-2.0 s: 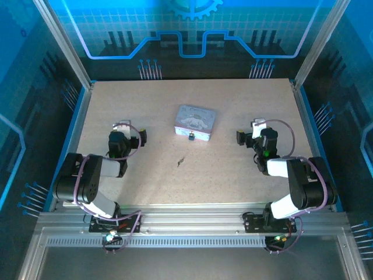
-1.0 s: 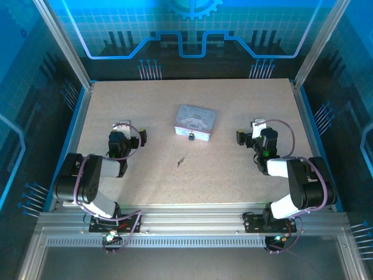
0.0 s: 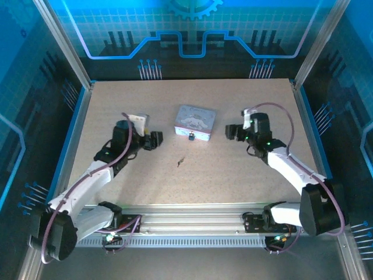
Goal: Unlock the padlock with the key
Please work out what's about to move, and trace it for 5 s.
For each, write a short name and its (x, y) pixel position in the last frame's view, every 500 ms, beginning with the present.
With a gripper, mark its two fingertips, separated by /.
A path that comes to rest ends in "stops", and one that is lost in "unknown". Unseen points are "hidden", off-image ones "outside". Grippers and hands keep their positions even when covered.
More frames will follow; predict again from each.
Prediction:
small metal key: (181, 162) hidden hidden hidden hidden hidden (181, 164) (183, 162) (185, 160) (185, 158) (188, 158)
robot's left gripper: (148, 131)/(160, 133) (173, 164)/(179, 167) (179, 158)/(185, 161) (177, 160)/(182, 162) (180, 159)/(181, 160) (180, 161)/(180, 161) (179, 163)/(179, 163) (180, 164)/(180, 164) (182, 160)/(182, 160) (184, 158)/(184, 158) (182, 156)/(186, 157)
robot's right gripper: (229, 127)/(247, 125) (219, 158)/(229, 157) (215, 157)/(226, 156) (214, 157)/(224, 155) (213, 157)/(224, 155) (205, 156)/(213, 157) (197, 158)/(203, 159) (194, 159)/(199, 161) (189, 157)/(195, 160) (186, 155)/(189, 157) (188, 154)/(188, 154)

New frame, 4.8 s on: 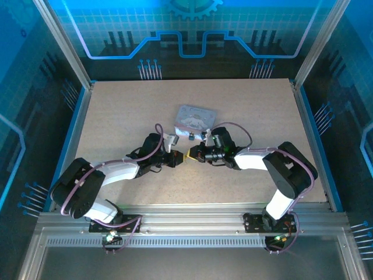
small metal key: (185, 157) (191, 159) (192, 162) (188, 167) (187, 166) (189, 165) (189, 161) (188, 155) (188, 153) stops
robot's left gripper: (184, 157)/(184, 157) (175, 153)/(183, 157) (175, 154)/(180, 164) (183, 158)/(185, 166) (187, 161)/(188, 168) (189, 165)/(189, 167) (187, 161)/(187, 161) (186, 154)/(186, 155) (186, 153)/(186, 153) (186, 153)/(186, 153) (178, 154)/(182, 161)
robot's right gripper: (187, 155)/(188, 155) (188, 142)/(188, 142) (192, 157)/(192, 157) (189, 161)/(189, 161) (189, 162)/(189, 162) (189, 161)/(189, 161) (187, 158)/(192, 149) (186, 145)/(191, 143) (185, 143)/(185, 142) (183, 145)/(183, 145) (186, 144)/(186, 144)

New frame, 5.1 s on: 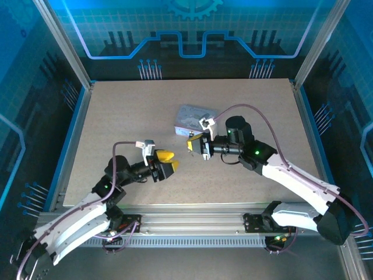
small metal key: (191, 150) (188, 148) (185, 149) (184, 150) (184, 149) (184, 150) (185, 149) (184, 149) (178, 149) (166, 159) (165, 163)
robot's left gripper: (173, 154)/(178, 162) (178, 156)/(182, 162) (181, 152)/(182, 157) (183, 150)/(184, 154) (183, 148)/(183, 150) (185, 147)/(185, 148) (184, 146)/(184, 147) (184, 147)/(184, 147) (176, 150)/(176, 150) (164, 160)/(164, 160) (163, 165)/(163, 165)
robot's right gripper: (188, 142)/(188, 142) (186, 143)/(186, 143) (183, 142)/(183, 142) (182, 142)/(182, 142) (182, 143)/(182, 143) (182, 141)/(182, 141) (184, 141)/(184, 141) (183, 141)/(185, 139) (192, 137)/(201, 135) (184, 141)/(195, 139) (188, 141)/(194, 141)

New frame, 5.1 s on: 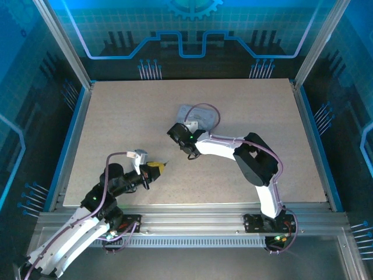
small metal key: (165, 164) (166, 165) (166, 166) (167, 167) (167, 168) (168, 169) (169, 170) (172, 170) (181, 163) (188, 153) (187, 149)
light blue tin box: (196, 122) (196, 121) (196, 121) (196, 120) (196, 126) (195, 131) (195, 136) (192, 137) (192, 136) (194, 133) (196, 132)
robot's left gripper: (163, 165)/(163, 165) (163, 166)/(163, 166) (164, 167)/(164, 167) (164, 168)/(164, 168) (164, 169)/(164, 169) (166, 171)/(166, 171) (165, 171)/(166, 171) (169, 170)/(169, 170) (180, 167)/(180, 167) (187, 154)/(187, 154) (186, 149)/(186, 149)
robot's right gripper: (189, 141)/(195, 141) (189, 138)/(195, 139) (188, 136)/(194, 137) (192, 135)/(195, 135) (195, 144)/(198, 144) (191, 150)/(194, 150) (193, 153)/(195, 152) (190, 152)/(192, 151) (192, 149)/(194, 149) (195, 143)/(197, 143) (194, 139)/(196, 140)

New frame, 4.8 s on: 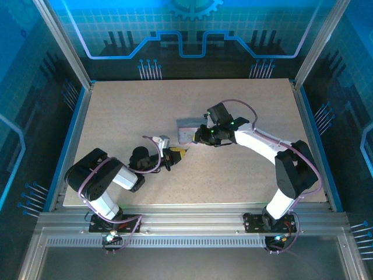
small metal key: (186, 150) (188, 147) (188, 145) (189, 144) (190, 143) (190, 141) (190, 140) (192, 144) (195, 154) (196, 160) (196, 161)
light blue tin box: (196, 132) (196, 131) (197, 130) (198, 130) (198, 130) (198, 130) (197, 130) (198, 132) (200, 136) (201, 138) (202, 139)
small blue padlock: (195, 141) (193, 140) (193, 139) (194, 139) (194, 139) (193, 138) (193, 138) (194, 142) (196, 152) (197, 157) (198, 158)
robot's left gripper: (184, 151)/(184, 151) (186, 145)/(186, 145) (185, 145)/(185, 145) (186, 146)/(186, 146) (187, 144)/(187, 144) (188, 143)/(188, 143) (188, 141)/(188, 141) (190, 143)/(190, 143) (193, 158)/(193, 158) (192, 161)/(192, 161) (193, 162)/(193, 162)
robot's right gripper: (196, 140)/(198, 140) (193, 138)/(195, 139) (195, 138)/(196, 139) (195, 137)/(196, 138) (195, 137)/(196, 138) (194, 137)/(196, 138) (193, 136)/(195, 137) (194, 137)/(196, 138) (190, 150)/(198, 154) (196, 155)/(207, 159) (193, 155)/(203, 160)

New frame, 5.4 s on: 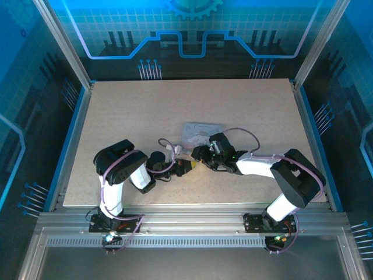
robot's right gripper: (193, 155)/(200, 159) (196, 156)/(199, 158) (196, 156)/(198, 158) (196, 156)/(198, 158) (197, 157)/(199, 158) (199, 159)/(201, 160) (198, 159)/(201, 161) (198, 151)/(208, 156) (197, 160)/(207, 164) (196, 161)/(202, 163) (196, 161)/(204, 162)

